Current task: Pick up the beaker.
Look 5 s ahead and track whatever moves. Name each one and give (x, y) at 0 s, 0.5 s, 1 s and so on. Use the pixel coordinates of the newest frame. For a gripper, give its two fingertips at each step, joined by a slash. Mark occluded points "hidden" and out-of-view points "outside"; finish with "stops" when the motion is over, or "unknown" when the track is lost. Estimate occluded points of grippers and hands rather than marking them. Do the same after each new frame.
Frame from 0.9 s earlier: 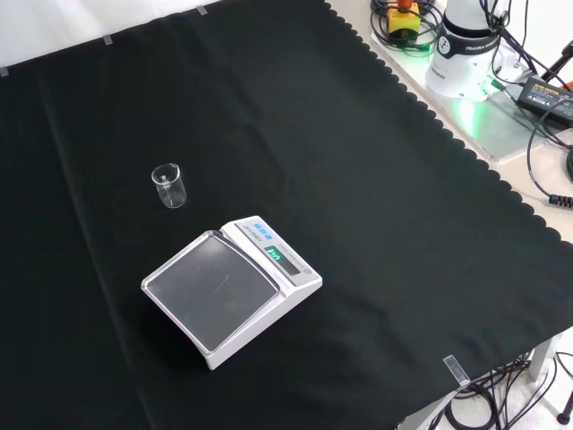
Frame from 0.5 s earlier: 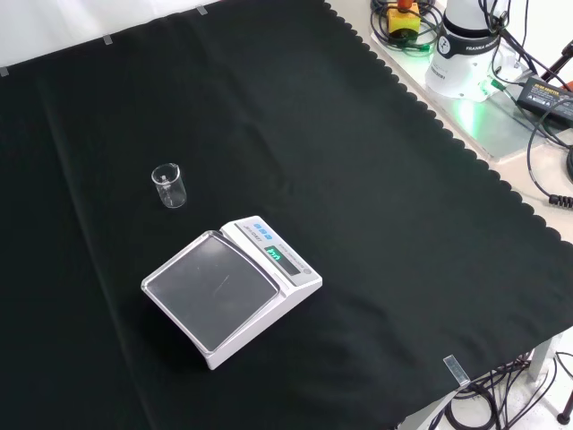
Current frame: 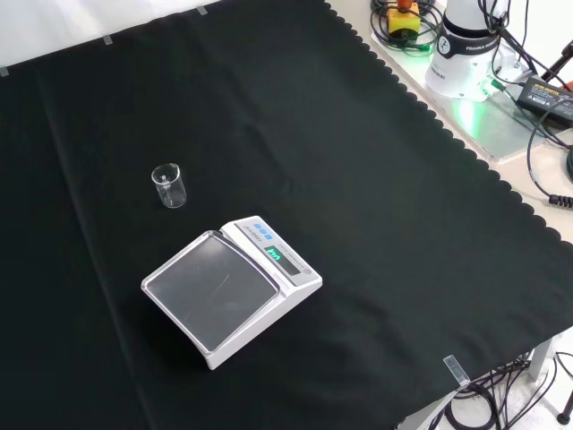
clear glass beaker: (169, 185) (169, 185) (169, 185) (169, 185) (169, 185) (169, 185) (169, 185) (169, 185) (169, 185) (173, 185) (185, 186)
white robot gripper: outside outside outside (41, 52)/(104, 76) (64, 81)/(127, 98) (90, 113)/(153, 122) (114, 139)/(177, 142) (123, 161)/(185, 162) (130, 179)/(191, 179) (141, 189)/(202, 188) (160, 193)/(209, 195)

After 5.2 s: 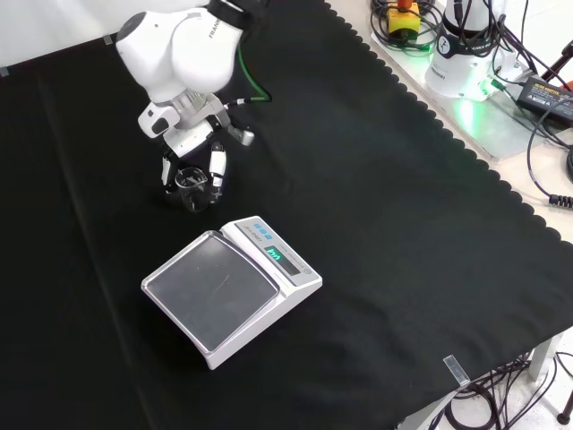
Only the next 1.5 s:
clear glass beaker: (193, 189) (187, 190) (185, 140) (182, 90)
white robot gripper: (174, 194)/(210, 199) (168, 188)/(203, 202) (165, 145)/(205, 149) (162, 102)/(206, 96)

